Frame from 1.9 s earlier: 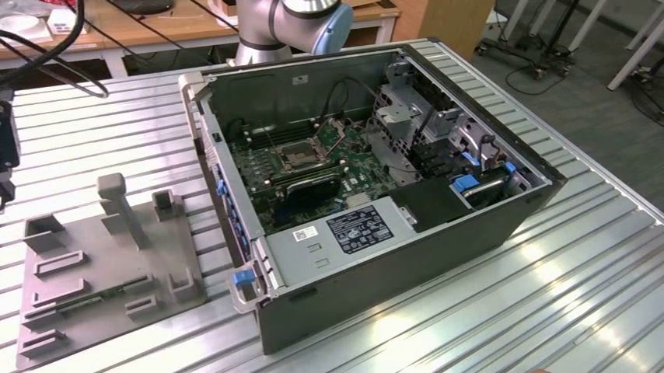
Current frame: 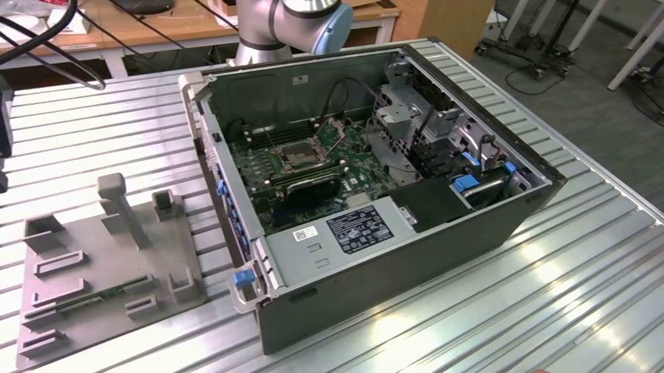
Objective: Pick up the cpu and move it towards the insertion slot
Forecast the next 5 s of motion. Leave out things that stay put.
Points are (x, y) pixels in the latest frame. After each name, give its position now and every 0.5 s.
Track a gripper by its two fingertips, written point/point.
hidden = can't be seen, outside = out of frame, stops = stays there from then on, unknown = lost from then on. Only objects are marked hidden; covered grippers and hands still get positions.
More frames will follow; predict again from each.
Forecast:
square silver CPU: hidden hidden hidden (0, 197) (0, 194) (2, 189) (11, 185) (28, 181) (47, 177) (62, 173) (61, 171)
gripper: (13, 199)/outside (17, 198)/outside (24, 196)/outside (25, 196)/outside (30, 195)/outside (37, 193)/outside (48, 190)/outside (66, 186)/(17, 199) (88, 180)/(41, 193) (98, 178)/(52, 190) (98, 176)/(51, 188)

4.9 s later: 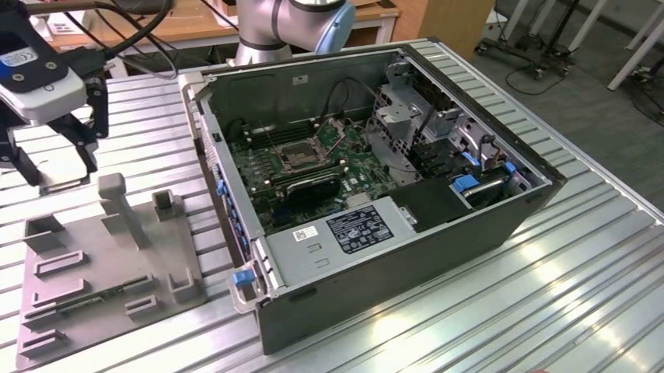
square silver CPU: (61, 172) (58, 168) (59, 166) (61, 166) (70, 164) (77, 162) (80, 161) (83, 160) (87, 160) (90, 159) (95, 158)
gripper: (98, 177)/(51, 189) (95, 172)/(47, 184) (94, 171)/(47, 183) (98, 170)/(50, 183) (106, 168)/(59, 180) (113, 167)/(67, 178) (116, 166)/(70, 178) (116, 166)/(70, 178) (118, 165)/(72, 177) (121, 165)/(75, 176) (128, 163)/(83, 174)

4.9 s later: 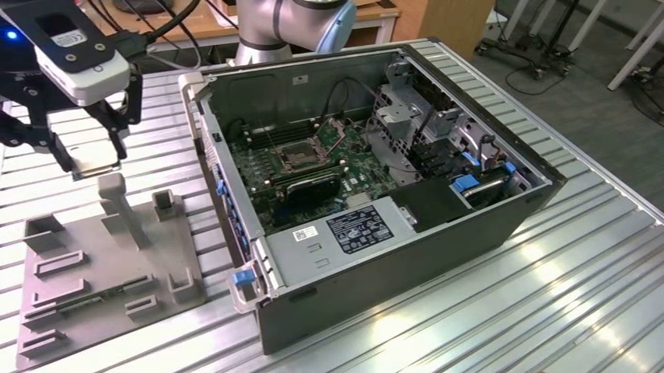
square silver CPU: (93, 159) (103, 156) (113, 154) (122, 152) (132, 150) (143, 148) (154, 145) (164, 143) (167, 143) stops
gripper: (126, 163)/(81, 175) (135, 161)/(91, 172) (145, 159)/(102, 170) (153, 157)/(110, 168) (161, 155)/(118, 166) (171, 152)/(130, 163) (181, 150)/(140, 160) (190, 148)/(150, 158) (193, 147)/(154, 157) stops

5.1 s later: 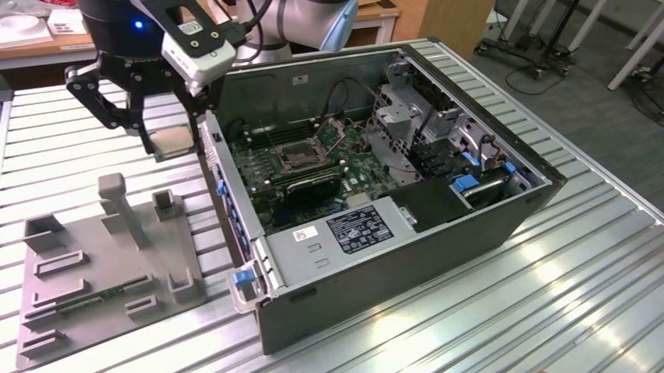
square silver CPU: (172, 142) (180, 140) (188, 139) (197, 137) (205, 135) (212, 133) (220, 132) (227, 130) (233, 129) (237, 127) (238, 127)
gripper: (197, 146)/(158, 156) (204, 144)/(165, 154) (212, 143)/(174, 152) (219, 140)/(182, 150) (227, 139)/(190, 148) (234, 137)/(198, 146) (241, 135)/(205, 144) (248, 133)/(213, 142) (255, 132)/(220, 140) stops

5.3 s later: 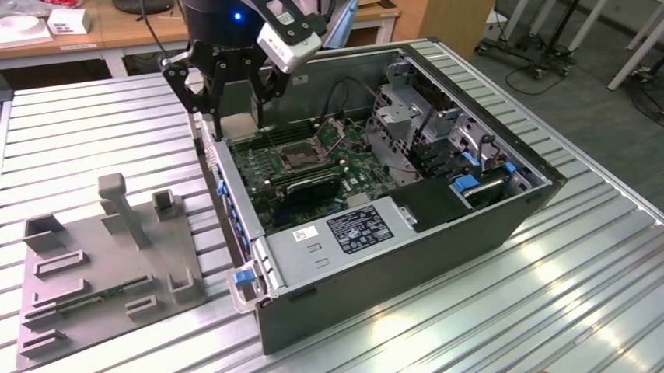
square silver CPU: (239, 127) (251, 125) (263, 123) (275, 121) (286, 119) (297, 117) (304, 116) (305, 116) (307, 116) (310, 117) (313, 118)
gripper: (258, 131)/(224, 139) (266, 129)/(232, 138) (277, 127)/(244, 135) (290, 124)/(259, 132) (304, 121)/(273, 129) (314, 119)/(284, 127) (316, 119)/(287, 126) (316, 119)/(287, 126) (319, 118)/(290, 126) (324, 118)/(295, 125) (328, 119)/(300, 126)

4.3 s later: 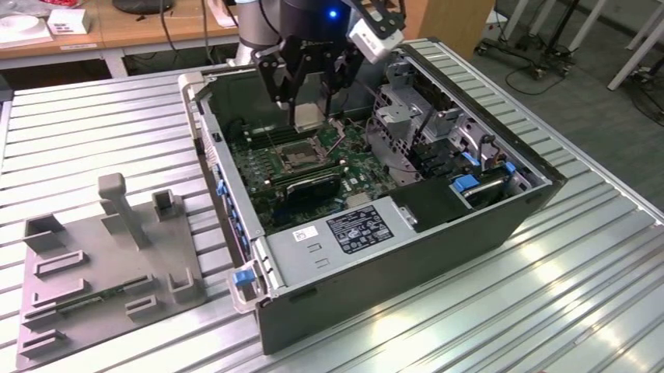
square silver CPU: (308, 116) (312, 118) (316, 119) (320, 121) (323, 123) (325, 123) (322, 120) (320, 119) (318, 117) (316, 114) (313, 111)
gripper: (322, 118)/(293, 126) (327, 118)/(298, 126) (330, 120)/(302, 127) (332, 123)/(304, 131) (335, 125)/(308, 133) (337, 124)/(310, 131) (333, 122)/(307, 128) (332, 120)/(306, 126) (330, 117)/(304, 124) (327, 115)/(302, 121) (324, 112)/(300, 118)

